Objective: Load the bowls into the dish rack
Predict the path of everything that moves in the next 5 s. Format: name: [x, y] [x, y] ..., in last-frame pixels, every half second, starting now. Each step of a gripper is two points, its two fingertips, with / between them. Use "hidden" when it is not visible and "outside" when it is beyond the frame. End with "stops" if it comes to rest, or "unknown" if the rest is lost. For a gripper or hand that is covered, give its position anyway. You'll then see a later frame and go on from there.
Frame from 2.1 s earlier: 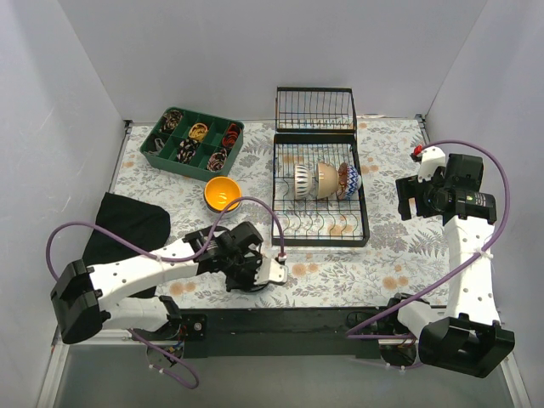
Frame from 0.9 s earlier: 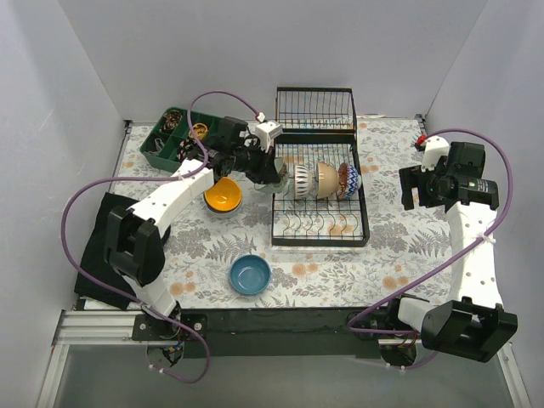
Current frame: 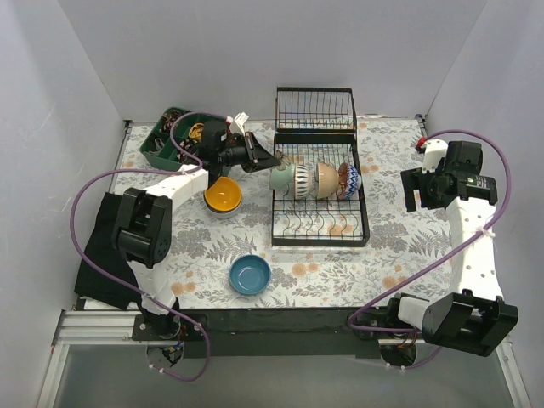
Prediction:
teal blue bowl: [250, 275] [250, 275] [250, 275] [250, 275] [250, 275] [250, 275] [250, 275] [250, 274] [254, 268] [273, 232] [326, 214]
robot's left gripper: [280, 163]/[281, 162] [281, 172]/[281, 170] [280, 171]/[280, 170] [271, 170]/[279, 162] [240, 170]/[254, 174] [240, 268]/[238, 292] [248, 279]/[244, 302] [251, 292]/[249, 304] [254, 286]/[254, 288] [280, 255]/[280, 257] [335, 227]/[336, 229]
robot's right gripper: [408, 204]/[438, 198] [409, 205]/[440, 199] [408, 206]/[438, 201] [406, 207]/[436, 201] [403, 209]/[432, 203] [400, 218]/[429, 212] [400, 221]/[431, 215] [400, 223]/[431, 217] [400, 224]/[431, 218] [408, 210]/[440, 205] [407, 196]/[440, 195]

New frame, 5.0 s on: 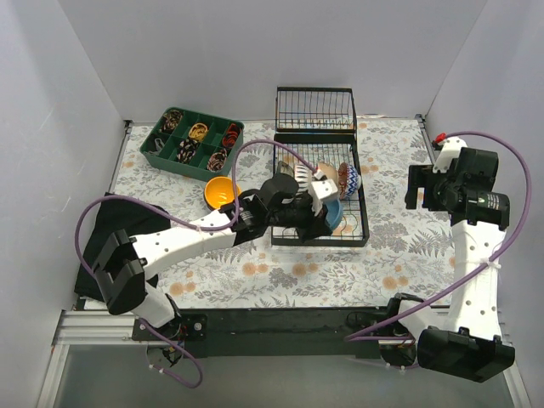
teal blue bowl: [326, 213] [345, 210] [353, 211] [356, 212] [356, 212] [354, 214] stops
robot's left gripper: [332, 230]/[333, 232] [357, 207]/[358, 207] [368, 211]/[369, 211] [363, 209]/[364, 208] [363, 206]/[364, 206] [357, 212]/[358, 211] [340, 219]/[349, 209] [313, 214]/[324, 224] [232, 204]/[236, 223] [223, 204]/[225, 219] [223, 208]/[224, 212]
robot's right gripper: [407, 197]/[439, 197] [411, 195]/[443, 195] [411, 206]/[443, 205] [409, 209]/[441, 208] [409, 211]/[440, 210] [409, 212]/[440, 210] [406, 211]/[437, 210] [402, 213]/[433, 211] [399, 210]/[429, 209] [394, 215]/[424, 214] [394, 215]/[423, 215]

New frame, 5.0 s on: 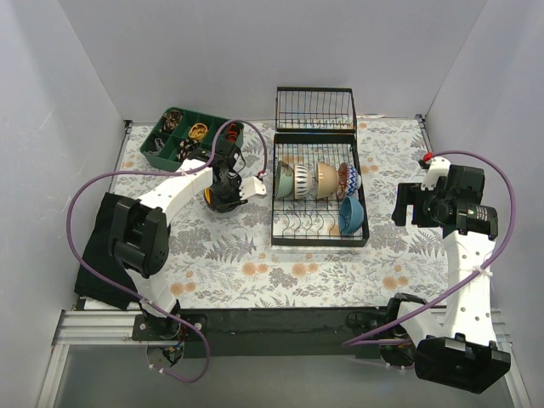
yellow bowl: [223, 194] [223, 189] [233, 178] [281, 183] [316, 202] [326, 203] [332, 210] [331, 215] stops
robot's left gripper: [223, 208]/[224, 212] [226, 202]/[227, 204] [232, 187]/[233, 189] [286, 201]/[286, 203] [316, 205]/[317, 206] [329, 197]/[329, 196] [335, 206]/[335, 204] [333, 206]/[333, 204] [320, 211]/[332, 203] [275, 192]/[290, 201] [217, 195]/[218, 214]
robot's right gripper: [394, 215]/[423, 215] [393, 215]/[423, 215] [394, 216]/[423, 216] [397, 217]/[428, 217] [403, 218]/[434, 218] [403, 221]/[434, 220] [402, 222]/[432, 221] [402, 222]/[432, 221] [402, 220]/[432, 219] [402, 218]/[433, 216] [396, 217]/[426, 216]

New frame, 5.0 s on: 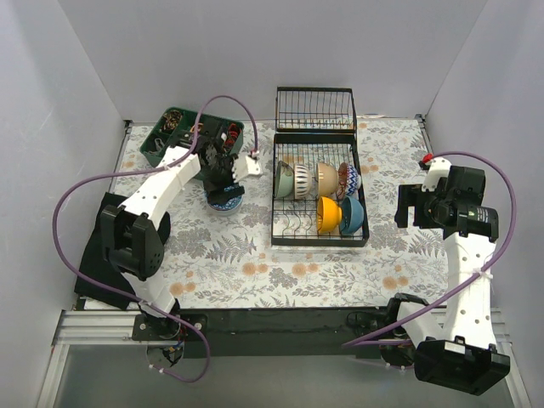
red-patterned bowl with blue interior: [223, 196] [223, 196] [223, 196] [223, 196] [223, 196] hidden [224, 195] [225, 194] [226, 188] [229, 184] [267, 186]
robot's left gripper: [222, 186]/[225, 206] [210, 194]/[208, 213] [213, 196]/[211, 210] [212, 197]/[212, 200] [214, 197]/[213, 209] [227, 198]/[226, 211] [227, 213]/[227, 218] [228, 212]/[228, 215] [229, 204]/[229, 206] [233, 198]/[233, 200] [269, 188]/[270, 190]

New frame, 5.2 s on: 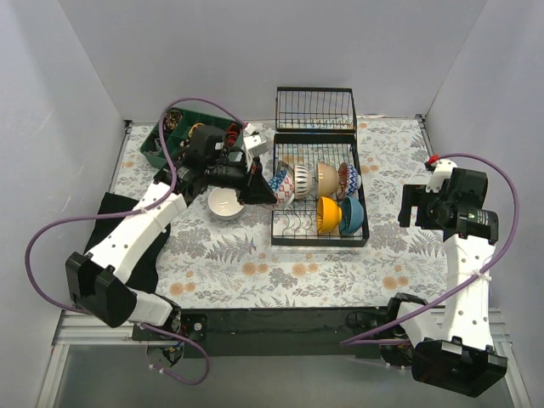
red-patterned bowl with blue interior: [280, 187] [294, 201] [306, 200] [311, 207] [311, 213] [309, 214] stops
plain white bowl: [226, 203] [226, 203] [226, 203] [226, 203] [226, 203] [226, 203] [226, 203] [226, 203] [228, 202] [247, 187] [266, 180]
robot's left gripper: [277, 198]/[277, 200] [293, 202]/[294, 203] [306, 196]/[306, 195] [311, 197]/[312, 196] [311, 204]/[312, 203] [309, 207]/[310, 205] [293, 210]/[303, 205] [246, 206]/[258, 216] [232, 212]/[240, 224] [237, 216]/[238, 217] [274, 207]/[275, 208]

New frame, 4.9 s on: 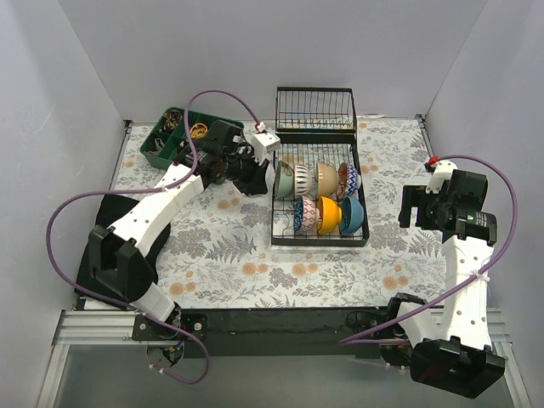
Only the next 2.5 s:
plain white bowl: [261, 176] [280, 191] [288, 209] [285, 216] stops
robot's left gripper: [266, 191]/[267, 192] [285, 207]/[286, 207] [291, 206]/[291, 206] [284, 215]/[285, 215] [285, 212]/[286, 211] [266, 214]/[275, 217]

